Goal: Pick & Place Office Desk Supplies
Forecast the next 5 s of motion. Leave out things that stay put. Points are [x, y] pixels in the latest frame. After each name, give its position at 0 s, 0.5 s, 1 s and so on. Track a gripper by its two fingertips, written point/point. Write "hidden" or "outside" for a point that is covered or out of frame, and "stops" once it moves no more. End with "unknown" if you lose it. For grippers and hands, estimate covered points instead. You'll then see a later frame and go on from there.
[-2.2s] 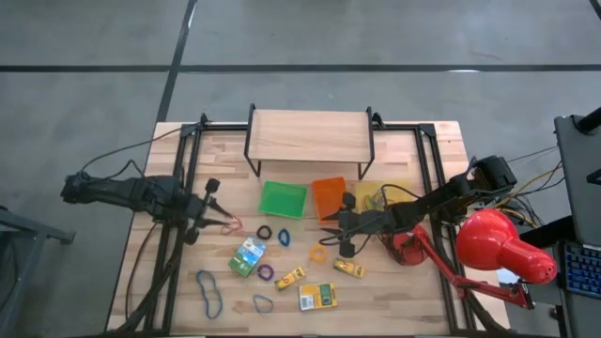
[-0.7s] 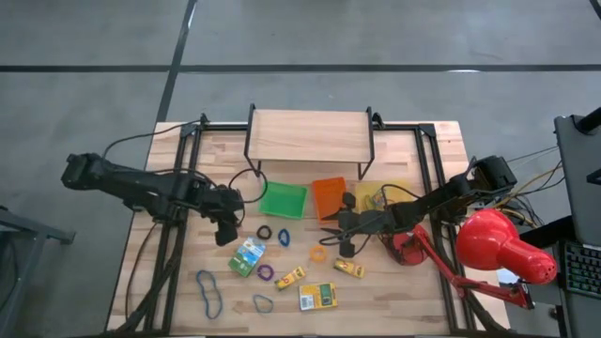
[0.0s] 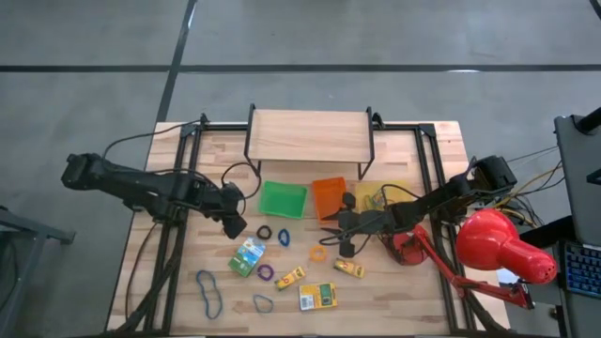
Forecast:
robot's left gripper: [237, 216]/[240, 220] [233, 221]/[236, 225] [235, 222]/[238, 226] [237, 220]/[242, 227] [236, 219]/[244, 229] [235, 225]/[242, 233] [235, 225]/[242, 233] [235, 224]/[239, 232] stops

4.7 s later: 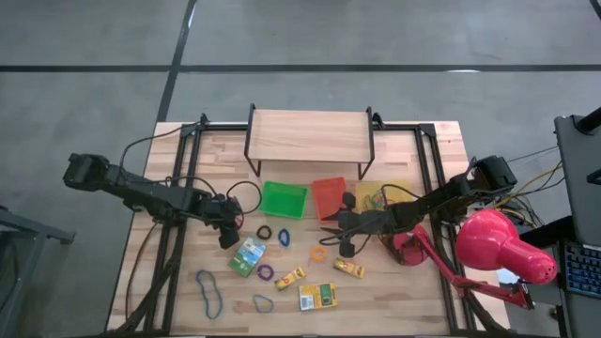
pink rubber band: [234, 223] [235, 223] [236, 223] [242, 223] [256, 221] [271, 217] [281, 216] [290, 220] [298, 226] [307, 232] [308, 233]
robot's left gripper: [237, 228]/[237, 228] [238, 228]/[238, 228] [239, 229]/[239, 229] [244, 228]/[244, 228] [254, 224]/[254, 224] [271, 215]/[271, 215] [280, 215]/[280, 215] [296, 222]/[296, 222] [310, 230]/[310, 230] [307, 235]/[307, 235] [306, 235]/[306, 235]

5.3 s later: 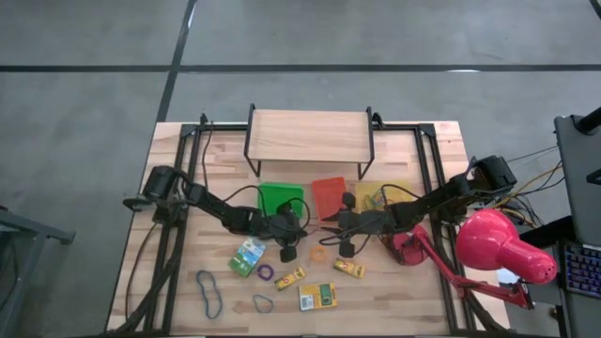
green plastic tray: [281, 200] [281, 200] [281, 198] [282, 192] [284, 187] stops
robot's left gripper: [306, 234]/[306, 236] [306, 232]/[307, 240] [306, 232]/[307, 241] [303, 229]/[304, 239] [287, 215]/[287, 227] [254, 218]/[251, 231] [238, 213]/[234, 225] stops

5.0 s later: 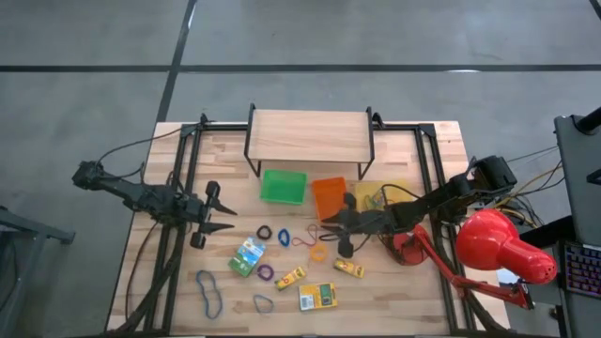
robot's right gripper: [321, 226]/[321, 222] [315, 228]/[315, 224] [316, 239]/[314, 233] [316, 229]/[311, 221] [304, 237]/[303, 227] [302, 247]/[303, 238] [304, 248]/[305, 240] stops

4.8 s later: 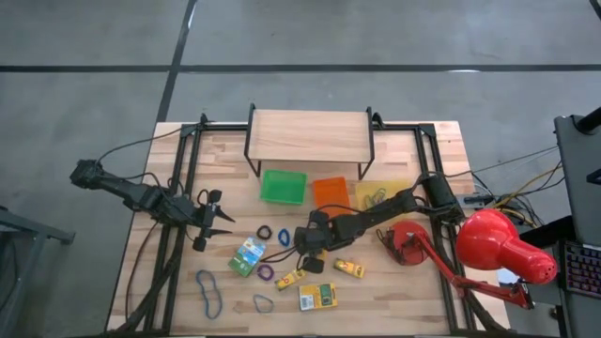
robot's right gripper: [305, 244]/[305, 244] [303, 244]/[303, 243] [299, 237]/[299, 237] [323, 219]/[323, 219] [364, 200]/[364, 200] [384, 193]/[384, 193] [384, 192]/[384, 192] [382, 202]/[382, 202] [374, 202]/[374, 202] stops

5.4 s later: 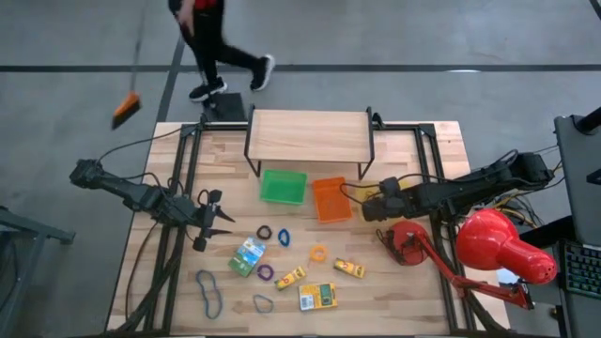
robot's left gripper: [235, 222]/[232, 232] [235, 222]/[232, 232] [235, 222]/[232, 232] [235, 222]/[232, 232] [235, 222]/[232, 232] [235, 222]/[232, 232] [235, 222]/[232, 232] [235, 222]/[232, 232] [238, 217]/[235, 228] [241, 213]/[239, 224] [221, 238]/[227, 243]
robot's right gripper: [371, 203]/[379, 201] [368, 203]/[376, 200] [357, 198]/[365, 193] [339, 207]/[345, 198] [325, 228]/[327, 216] stops

